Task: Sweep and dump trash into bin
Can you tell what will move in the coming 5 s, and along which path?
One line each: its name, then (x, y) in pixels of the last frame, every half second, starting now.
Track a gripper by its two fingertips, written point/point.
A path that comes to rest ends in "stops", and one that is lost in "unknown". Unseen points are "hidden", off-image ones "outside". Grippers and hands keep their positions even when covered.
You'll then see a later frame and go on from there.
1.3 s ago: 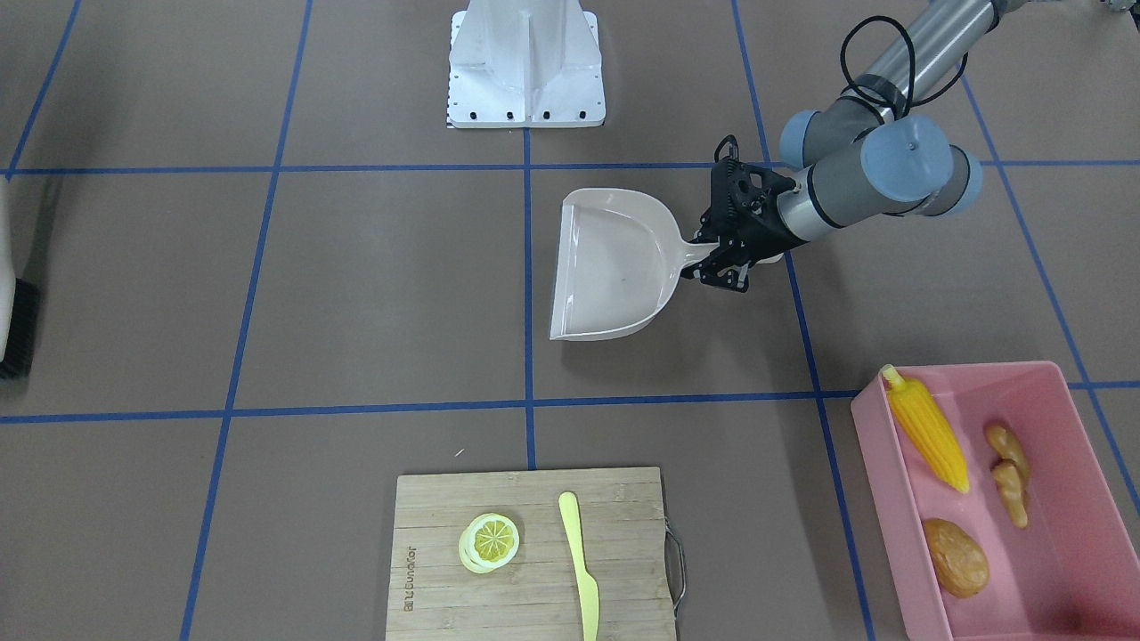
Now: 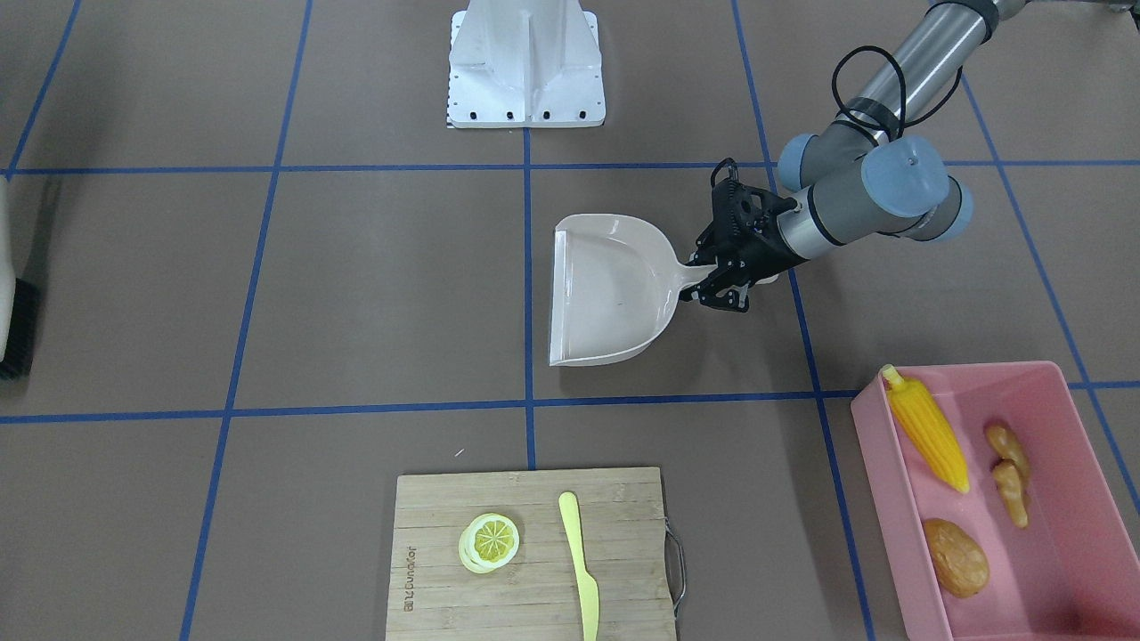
robot's left gripper: (678, 298)/(677, 278) (677, 298)/(674, 277) (675, 298)/(672, 277) (673, 297)/(670, 276) (673, 301)/(670, 280) (671, 300)/(669, 279) (669, 297)/(667, 277) (667, 296)/(666, 275) (673, 307)/(668, 253) (684, 278)/(680, 223) (785, 292)/(761, 234)

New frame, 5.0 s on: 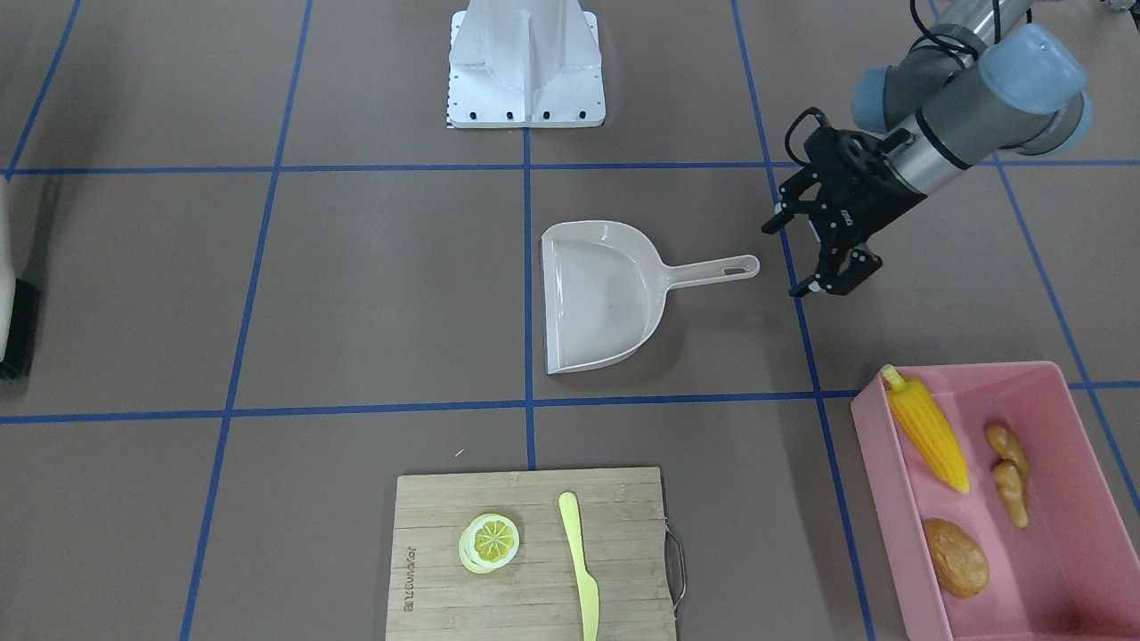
robot's left gripper: (790, 295)/(765, 237) (969, 364)/(902, 312) (1046, 338)/(975, 296) outside/(1077, 267) outside/(1118, 224) outside outside stops

